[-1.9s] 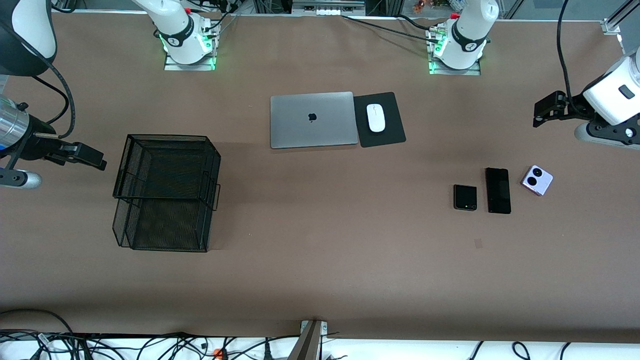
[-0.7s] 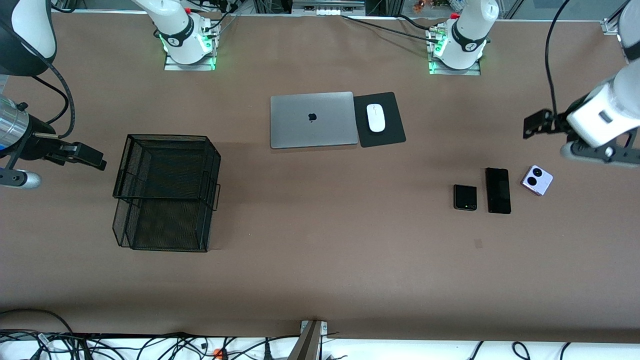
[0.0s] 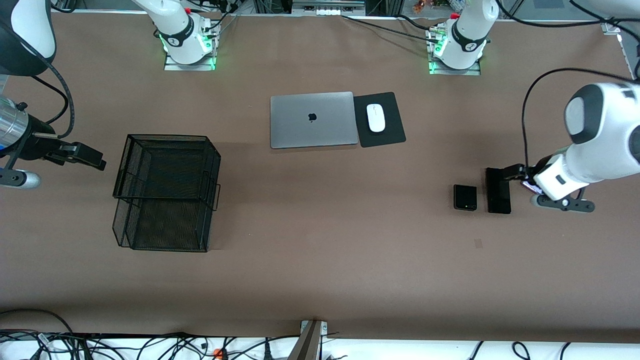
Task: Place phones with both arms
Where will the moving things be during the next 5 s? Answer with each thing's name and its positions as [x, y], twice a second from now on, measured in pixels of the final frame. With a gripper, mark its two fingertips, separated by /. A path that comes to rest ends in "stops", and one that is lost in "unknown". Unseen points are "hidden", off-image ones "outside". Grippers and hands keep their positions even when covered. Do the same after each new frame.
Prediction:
small black folded phone: [465, 197] [465, 197] [465, 197] [465, 197] [465, 197] [454, 199] [438, 202] hidden hidden hidden hidden
robot's left gripper: [506, 178]/[537, 182] [476, 191]/[504, 192] [457, 194]/[483, 194] [451, 195]/[476, 195] [448, 197]/[473, 197] [450, 198]/[471, 197] [435, 202]/[457, 200] [384, 200]/[407, 198] [330, 200]/[352, 198] [313, 204]/[335, 204] [313, 205]/[334, 205]

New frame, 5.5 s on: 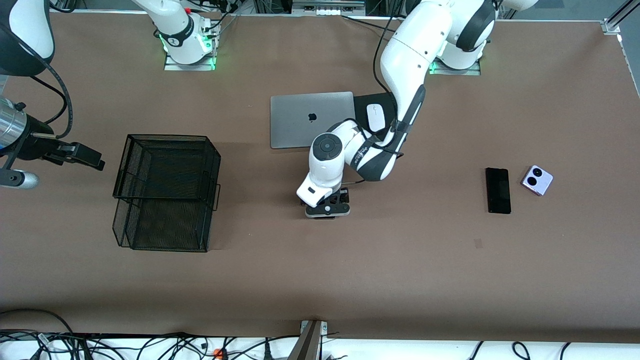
small black folded phone: [324, 206] [324, 206] [324, 206] [324, 206] [324, 206] [324, 206] [324, 206] [324, 206] [324, 206] [325, 208] [311, 214]
robot's left gripper: [310, 206]/[336, 204] [349, 214]/[377, 212] [427, 204]/[457, 208] [485, 195]/[514, 203] [489, 192]/[516, 200] [495, 192]/[521, 196] [489, 191]/[515, 193] [485, 192]/[510, 192] [482, 193]/[507, 193] stops
robot's right gripper: [64, 162]/[101, 167] [63, 162]/[99, 167] [100, 173]/[134, 179] [226, 198]/[257, 202] [283, 209]/[310, 211] [303, 208]/[329, 207] [309, 208]/[335, 205] [310, 209]/[336, 205] [312, 209]/[337, 204] [314, 210]/[336, 206] [302, 216]/[325, 213]

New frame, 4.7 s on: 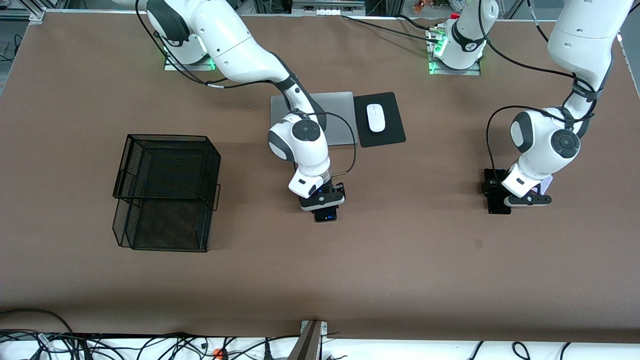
small black folded phone: [325, 209] [297, 218] [239, 211] [161, 182] [148, 158] stops
long black smartphone: [497, 191] [489, 194] [453, 196] [391, 195] [345, 192] [335, 194] stops
robot's left gripper: [485, 194]/[505, 194] [482, 195]/[502, 194] [441, 202]/[463, 201] [377, 197]/[399, 195] [329, 194]/[350, 192] [323, 197]/[344, 195] [322, 200]/[347, 197] [348, 203]/[375, 200] [408, 201]/[437, 203] [472, 194]/[501, 201] [512, 181]/[538, 195]
robot's right gripper: [314, 212]/[336, 207] [295, 218]/[319, 216] [220, 219]/[248, 217] [141, 180]/[170, 180] [137, 151]/[162, 153] [139, 153]/[162, 156] [137, 155]/[163, 158] [123, 156]/[153, 160] [184, 173]/[215, 174] [285, 191]/[315, 190] [316, 203]/[343, 199]

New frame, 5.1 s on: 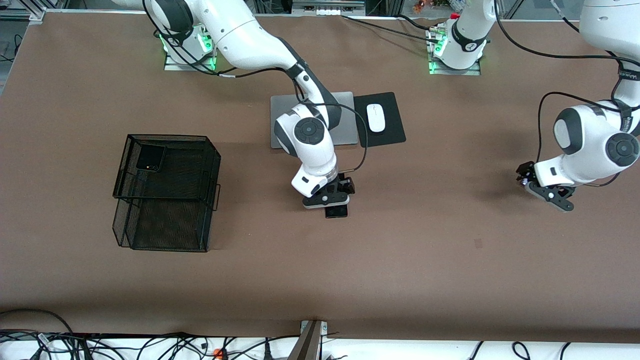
long black smartphone: [335, 194] [335, 194] [335, 194] [332, 195] [329, 197] [318, 197] [248, 190] [179, 182] [164, 160] [171, 151] [179, 160]
lilac folded phone: hidden hidden [537, 180] [536, 180] [536, 180] [535, 180] [536, 180] [536, 180] [522, 184] [497, 193] [444, 191]
robot's left gripper: [518, 179]/[543, 194] [527, 173]/[550, 189] [525, 170]/[547, 186] [524, 172]/[547, 187] [520, 173]/[542, 189] [520, 175]/[542, 191] [521, 177]/[540, 190] [521, 177]/[540, 190] [522, 179]/[541, 192] [484, 191]/[505, 201] [433, 195]/[456, 200]
robot's right gripper: [318, 202]/[345, 198] [323, 198]/[349, 194] [323, 199]/[349, 194] [324, 199]/[349, 194] [327, 201]/[348, 197] [311, 203]/[333, 199] [256, 206]/[282, 202] [162, 191]/[190, 189] [150, 156]/[175, 156] [161, 154]/[184, 154] [169, 162]/[192, 163]

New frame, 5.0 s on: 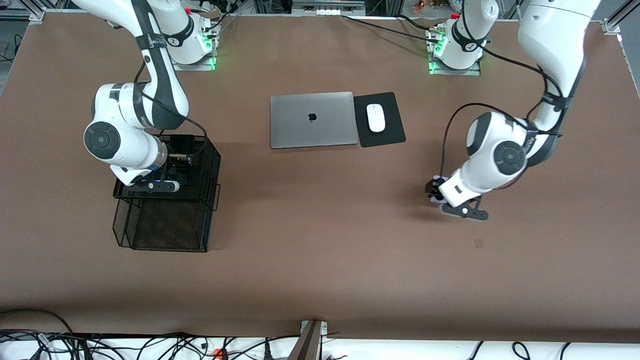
lilac folded phone: [442, 191] [404, 189] hidden hidden hidden hidden [317, 192] hidden hidden hidden hidden
robot's left gripper: [431, 195]/[454, 200] [385, 194]/[408, 195] [342, 196]/[365, 195] [313, 196]/[336, 196] [305, 197]/[327, 197] [307, 198]/[333, 195] [350, 205]/[379, 201] [436, 208]/[469, 208] [522, 181]/[563, 183] [541, 139]/[586, 142] [531, 133]/[574, 137]
robot's right gripper: [169, 163]/[192, 163] [168, 165]/[195, 166] [147, 170]/[177, 172] [117, 173]/[148, 178] [119, 174]/[150, 180] [123, 174]/[154, 179] [171, 175]/[202, 180] [268, 193]/[297, 197] [301, 201]/[327, 203] [301, 200]/[327, 200] [302, 198]/[328, 197]

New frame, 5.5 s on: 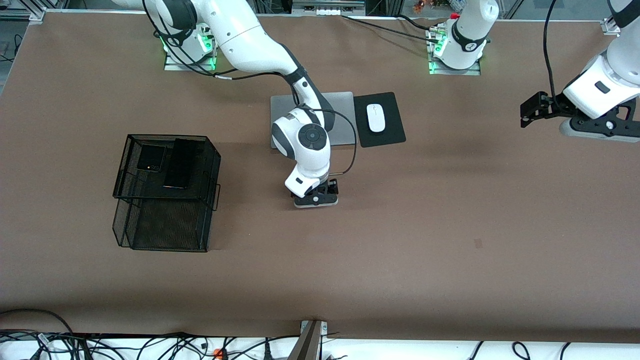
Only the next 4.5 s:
lilac folded phone: hidden hidden hidden hidden [149, 209] [134, 221] [155, 223] [164, 221] stops
robot's left gripper: [523, 125]/[563, 129] [525, 126]/[566, 131] [527, 123]/[568, 127] [533, 119]/[576, 122] stops
robot's right gripper: [301, 200]/[327, 198] [303, 200]/[327, 198] [304, 200]/[326, 198] [256, 201]/[283, 199] [142, 218]/[172, 213] [122, 235]/[151, 233] [146, 231]/[171, 231] [153, 226]/[179, 227] [135, 219]/[163, 220] [77, 176]/[107, 178]

